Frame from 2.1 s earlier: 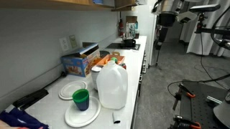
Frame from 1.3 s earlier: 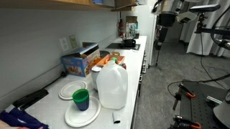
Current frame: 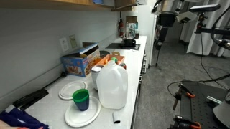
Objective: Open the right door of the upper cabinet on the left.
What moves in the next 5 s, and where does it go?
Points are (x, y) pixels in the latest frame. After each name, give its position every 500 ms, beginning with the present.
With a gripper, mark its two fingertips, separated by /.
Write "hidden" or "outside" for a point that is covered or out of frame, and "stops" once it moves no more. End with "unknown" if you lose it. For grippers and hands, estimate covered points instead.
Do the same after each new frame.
black robot gripper: (158, 50)/(156, 47) (157, 41)/(155, 38) (156, 32)/(154, 30) (155, 21)/(153, 19) (153, 10)/(152, 9) outside outside outside outside outside outside

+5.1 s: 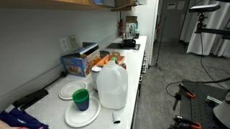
wooden cabinet door: (124, 4) (124, 4) (125, 3) (130, 3) (132, 3) (134, 3) (136, 3) (138, 3) stops

